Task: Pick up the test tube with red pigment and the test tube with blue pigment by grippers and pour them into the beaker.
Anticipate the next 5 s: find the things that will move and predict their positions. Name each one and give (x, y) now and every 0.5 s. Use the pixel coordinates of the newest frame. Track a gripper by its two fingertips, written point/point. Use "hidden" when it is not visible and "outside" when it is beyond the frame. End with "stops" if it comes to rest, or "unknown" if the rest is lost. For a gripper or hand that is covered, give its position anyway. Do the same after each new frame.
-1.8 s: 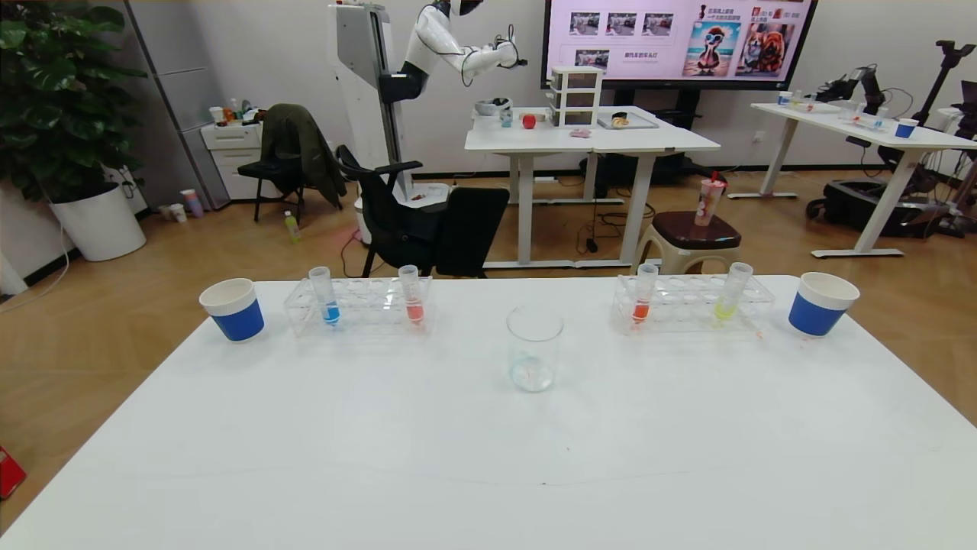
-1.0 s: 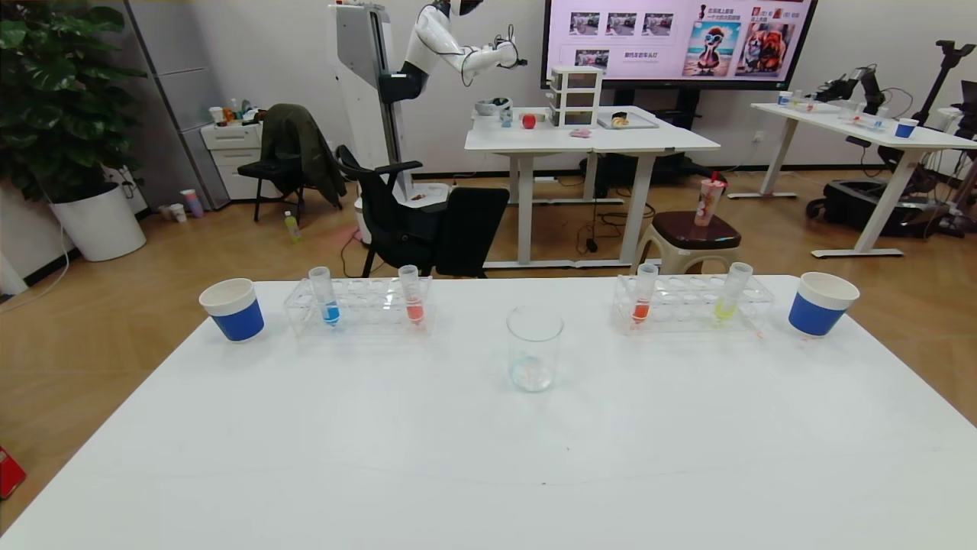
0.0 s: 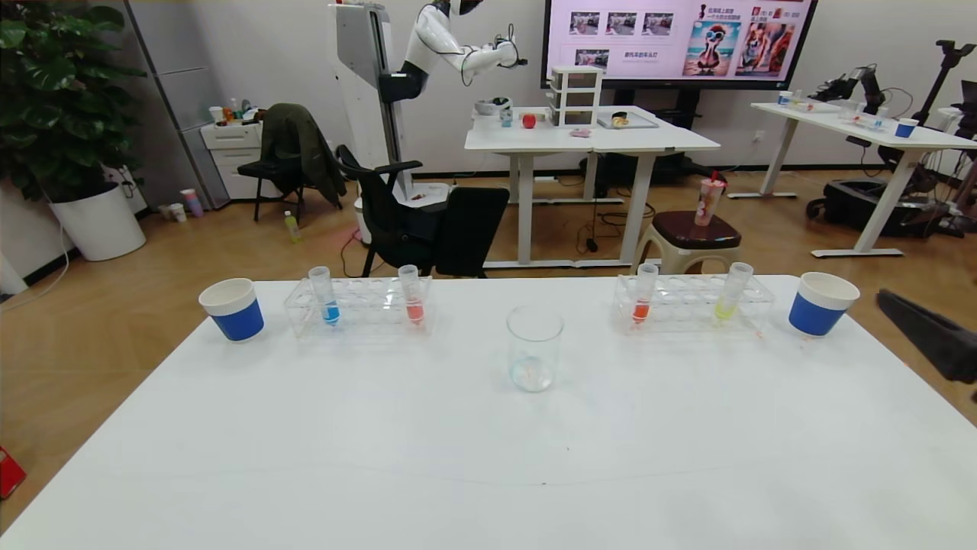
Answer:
test tube with red pigment: (644, 295) (644, 295) (644, 295) (644, 295) (644, 295) (646, 291) (654, 267) (652, 242) (601, 238) (569, 247) (558, 251)
robot's right gripper: (880, 284)/(974, 275) (719, 278)/(794, 269) (645, 288)/(708, 281) (622, 276)/(680, 272) (620, 272)/(676, 269) (638, 268)/(654, 268) (650, 242)/(666, 242) (654, 213)/(672, 210) (589, 214)/(605, 201) (552, 243)/(564, 227) (546, 250)/(554, 233)

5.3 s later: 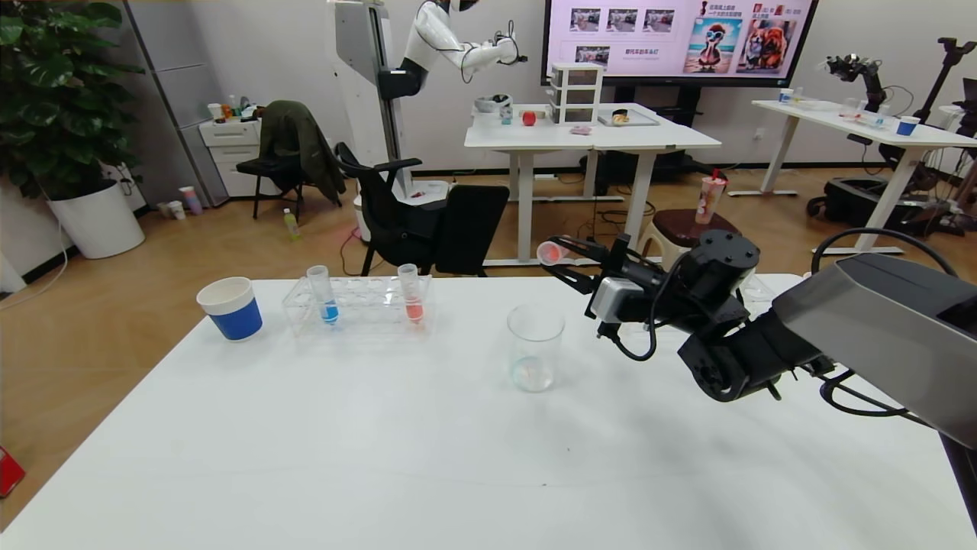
test tube with red pigment: (554, 252) (552, 254) (550, 256) (549, 257) (548, 257) (547, 257) (588, 210) (661, 207) (761, 208) (859, 202) (888, 226)
robot's right gripper: (542, 254)/(550, 236) (539, 260)/(545, 243) (539, 264)/(544, 247) (534, 275)/(537, 260) (533, 270)/(536, 257) (535, 270)/(538, 258) (574, 203)/(586, 185) (660, 180)/(679, 175) (755, 178)/(775, 178) (870, 160)/(892, 161) (894, 188)/(915, 190)

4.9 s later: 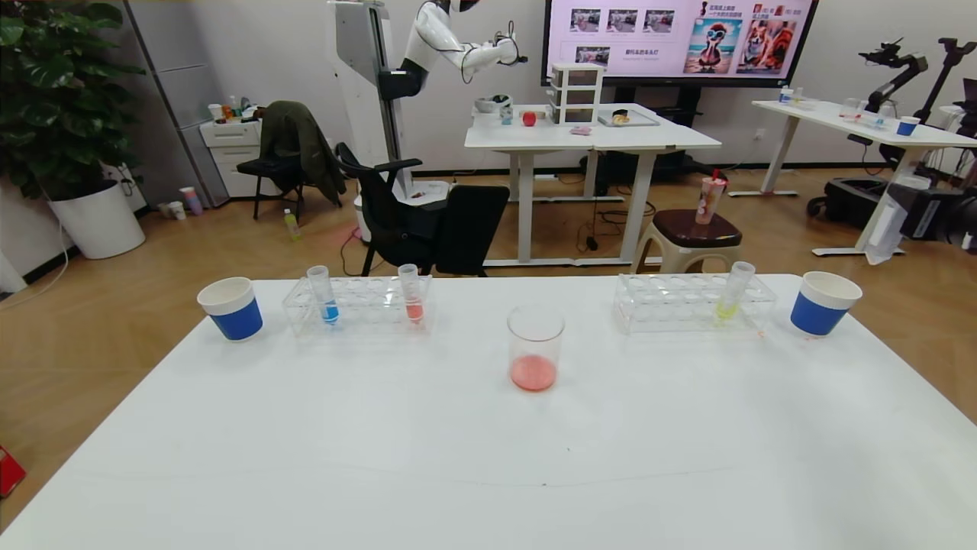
test tube with red pigment: (893, 220) (875, 241) (855, 268) (836, 297) stops
robot's right gripper: (898, 183)/(920, 184) (875, 210)/(895, 211) (856, 239)/(874, 241) (844, 250)/(877, 253) (823, 235)/(889, 237) (772, 193)/(839, 192) (802, 154)/(883, 153) outside outside outside outside

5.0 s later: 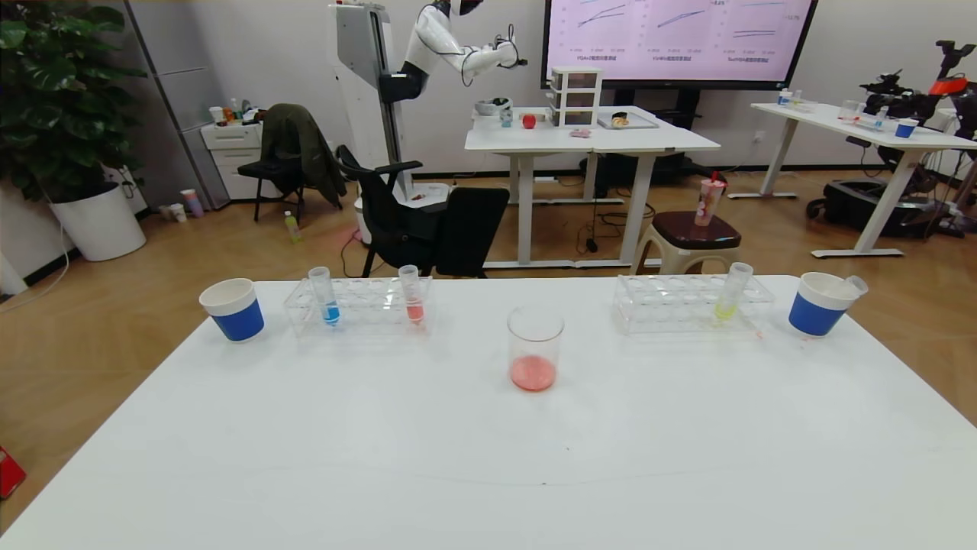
robot's left gripper: outside outside outside outside outside outside/(20, 521) (73, 279)/(183, 287) (213, 279)/(293, 279) (262, 301)/(332, 299) (279, 289)/(343, 286) (293, 280)/(353, 279)

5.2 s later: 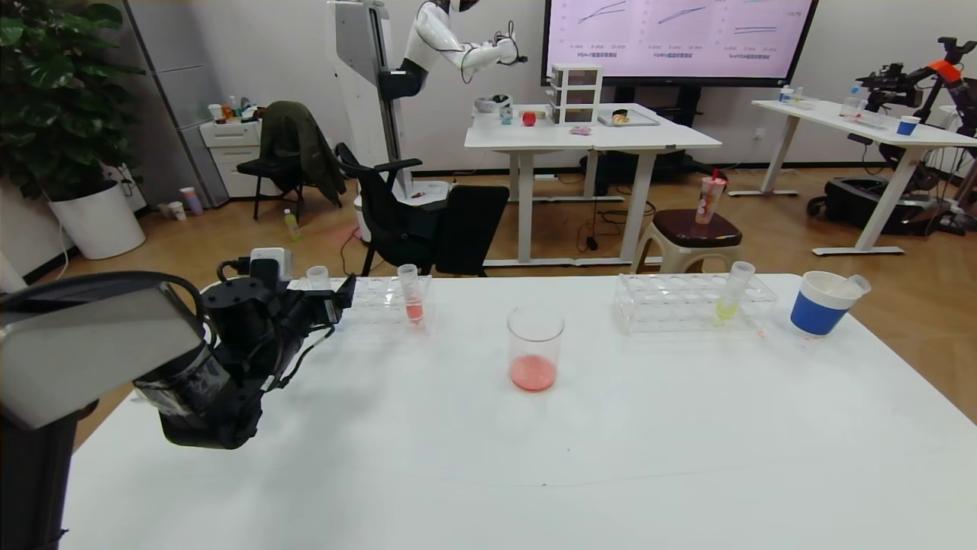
test tube with blue pigment: (325, 298) (325, 298) (325, 298) (324, 297) (323, 292) (321, 266) (321, 234) (407, 213) (491, 221) (510, 242) (516, 251)
robot's left gripper: (291, 279)/(351, 277) (292, 277)/(351, 275) (293, 277)/(352, 275) (295, 279)/(340, 277) (311, 277)/(326, 276) (302, 247)/(318, 246) (310, 211)/(327, 211) (412, 178)/(430, 183) (504, 195)/(519, 210) (521, 232)/(529, 251) (526, 240)/(532, 258)

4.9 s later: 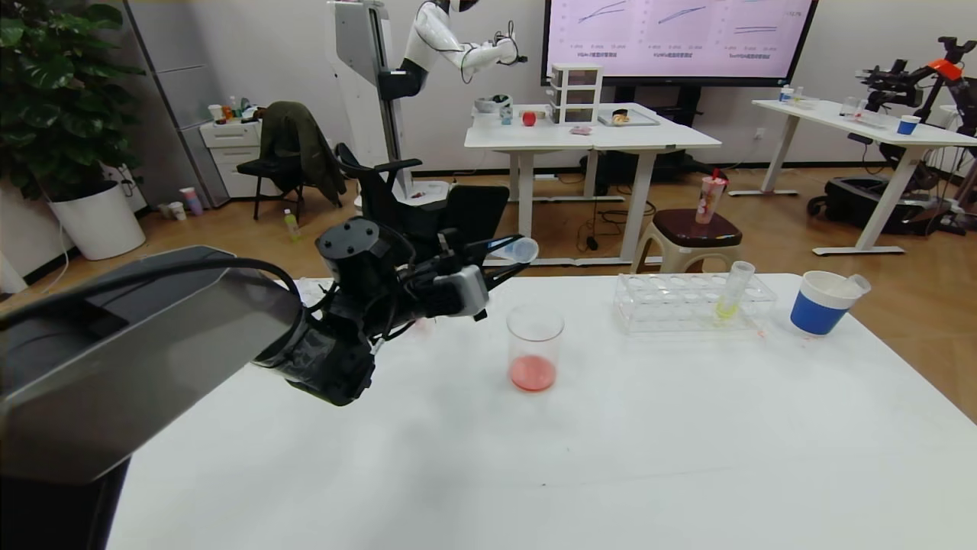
test tube with blue pigment: (514, 249) (522, 256) (522, 261) (517, 259) (513, 256) (513, 256) (514, 257) (511, 232) (481, 202) (422, 210) (362, 217)
robot's left gripper: (524, 240)/(530, 259) (533, 251)/(537, 268) (536, 258)/(539, 274) (528, 262)/(530, 277) (527, 257)/(529, 272) (528, 262)/(529, 275) (528, 265)/(529, 277) (532, 238)/(537, 253) (495, 156)/(513, 165) (465, 188)/(486, 190) (394, 211)/(415, 212)

